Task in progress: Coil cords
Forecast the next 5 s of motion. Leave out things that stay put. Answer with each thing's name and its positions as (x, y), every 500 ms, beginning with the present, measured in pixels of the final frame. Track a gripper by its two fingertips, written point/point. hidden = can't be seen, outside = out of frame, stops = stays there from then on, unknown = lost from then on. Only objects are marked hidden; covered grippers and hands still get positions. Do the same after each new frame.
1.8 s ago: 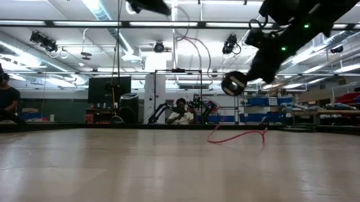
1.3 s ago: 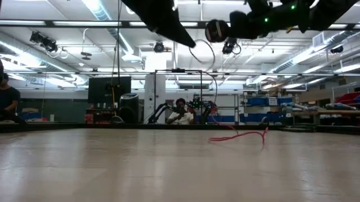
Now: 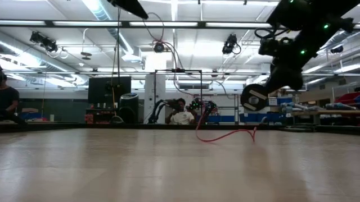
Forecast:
black spool with tape strips: (254, 98) (240, 74) (236, 9) (229, 0) (268, 82) (268, 105) (255, 69) (240, 10) (253, 32) (268, 82) (273, 116)
red cord: (200, 93) (194, 90) (202, 104) (194, 107) (183, 101) (182, 90) (192, 85) (192, 99) (181, 102) (179, 99) (185, 89)
robot's left gripper: (148, 19)/(148, 19) (154, 9)/(154, 9) (160, 49)/(160, 49) (144, 65)/(144, 65) (134, 38)/(134, 38) (145, 10)/(145, 10) (150, 6)/(150, 6) (151, 57)/(151, 57) (136, 51)/(136, 51) (150, 20)/(150, 20) outside
robot's right gripper: (262, 93)/(262, 93) (247, 70)/(247, 70) (244, 11)/(244, 11) (239, 3)/(239, 3) (275, 80)/(275, 80) (279, 104)/(279, 104) (257, 68)/(257, 68) outside (242, 4)/(242, 4) (286, 93)/(286, 93) (287, 123)/(287, 123)

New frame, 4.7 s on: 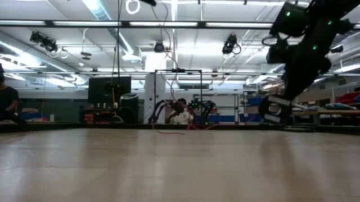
black spool with tape strips: (274, 109) (272, 120) (247, 100) (237, 61) (229, 30) (223, 14) (212, 9) (203, 16) (201, 19) (199, 21) (195, 24)
red cord: (180, 95) (188, 84) (191, 76) (204, 79) (195, 93) (192, 110) (187, 123) (185, 123) (184, 123) stops
robot's left gripper: (156, 6)/(156, 6) outside outside outside outside (170, 18)/(172, 18) (172, 14)/(174, 15) (179, 12)/(179, 12) (185, 19)/(185, 19) (190, 22)/(190, 22) (187, 28)/(187, 28)
robot's right gripper: (282, 106)/(282, 106) (284, 122)/(284, 122) (258, 101)/(258, 101) (245, 63)/(245, 63) (236, 31)/(236, 31) (230, 19)/(230, 19) (220, 11)/(220, 11) (207, 28)/(207, 28) (204, 26)/(204, 26) (201, 34)/(201, 34) (207, 38)/(208, 38)

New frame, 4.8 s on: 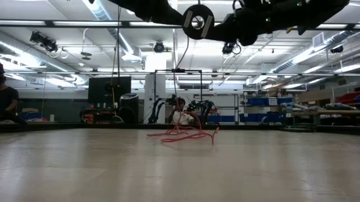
black spool with tape strips: (198, 22) (191, 28) (187, 27) (188, 20) (188, 16) (188, 14) (186, 18) (175, 45) (169, 53) (186, 25) (167, 41)
red cord: (182, 123) (182, 124) (183, 125) (183, 124) (183, 123) (183, 123) (183, 123) (183, 122) (200, 119) (211, 124) (214, 124)
robot's left gripper: (189, 25)/(189, 25) (182, 32)/(182, 32) (178, 29)/(178, 29) (180, 24)/(180, 24) (181, 20)/(181, 20) (182, 14)/(182, 14) (180, 17)/(180, 17) (167, 44)/(167, 44) (159, 56)/(159, 56) (181, 19)/(181, 19) (155, 39)/(155, 39)
robot's right gripper: (201, 36)/(201, 35) (219, 38)/(219, 38) (198, 51)/(200, 54) (184, 64)/(187, 67) (184, 87)/(187, 89) (184, 85)/(185, 86) (183, 90)/(183, 91) (180, 51)/(180, 51) (226, 57)/(226, 57) (232, 91)/(232, 91) (229, 43)/(229, 43)

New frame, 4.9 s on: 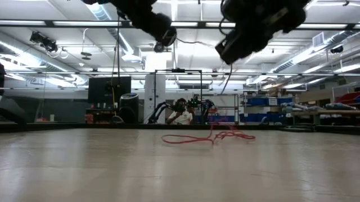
black spool with tape strips: (167, 35) (166, 62) (184, 38) (193, 12) (168, 37) (159, 47) (193, 14) (168, 31) (147, 47) (163, 56) hidden
red cord: (214, 125) (216, 124) (217, 121) (218, 117) (220, 116) (223, 116) (226, 119) (236, 118) (238, 118) (223, 113) (224, 114)
robot's left gripper: (159, 34)/(159, 34) (148, 62)/(148, 62) (179, 49)/(179, 49) (185, 16)/(185, 16) (151, 46)/(151, 46) (149, 50)/(149, 50) outside (161, 14)/(161, 14) (141, 41)/(141, 41) (162, 53)/(162, 53) (192, 6)/(192, 6)
robot's right gripper: (223, 57)/(223, 57) (234, 35)/(234, 35) (246, 43)/(246, 43) (225, 65)/(225, 65) outside (249, 7)/(249, 7) (249, 44)/(249, 44) outside outside outside (247, 25)/(247, 25)

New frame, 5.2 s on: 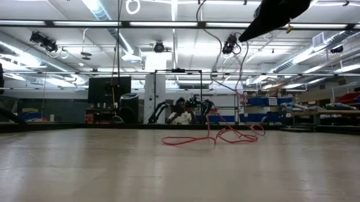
black spool with tape strips: hidden (166, 28) (148, 60) (144, 75) (139, 90) (155, 69) (176, 40) (197, 10) (192, 24) (168, 71) (134, 93)
red cord: (225, 115) (231, 118) (242, 115) (246, 119) (251, 123) (247, 122) (242, 120) (236, 118) (237, 119) (239, 124) (239, 120)
robot's left gripper: outside (158, 24)/(158, 24) (144, 55)/(144, 55) (144, 73)/(144, 73) (144, 83)/(144, 83) (130, 89)/(130, 89) (189, 19)/(189, 19) (189, 14)/(189, 14) (188, 20)/(188, 20) (158, 73)/(158, 73) (130, 86)/(130, 86)
robot's right gripper: (240, 40)/(240, 40) outside outside outside (279, 11)/(279, 11) (266, 16)/(266, 16) (255, 31)/(255, 31) (252, 45)/(251, 46) (250, 49)/(250, 49) (257, 62)/(257, 62) (240, 4)/(240, 4)

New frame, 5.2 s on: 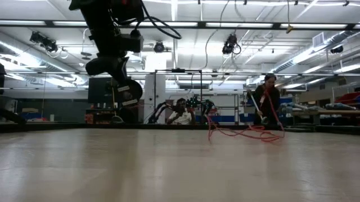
black spool with tape strips: (128, 93) (127, 90) (129, 82) (131, 74) (142, 55) (162, 21) (171, 8) (175, 19) (175, 36) (171, 55) (169, 66)
red cord: (239, 115) (247, 115) (256, 118) (265, 121) (272, 125) (277, 127) (277, 126) (274, 122) (270, 122) (266, 123) (263, 125)
robot's left gripper: (126, 86)/(126, 86) (125, 82)/(125, 82) (126, 74)/(126, 74) (124, 72)/(124, 72) (137, 57)/(137, 57) (156, 24)/(156, 24) (173, 1)/(173, 1) (171, 23)/(171, 23) (175, 24)/(175, 24) (177, 38)/(178, 38) (155, 74)/(155, 74)
robot's right gripper: outside outside outside outside outside outside outside outside outside (259, 68)/(259, 68) (265, 71)/(265, 71)

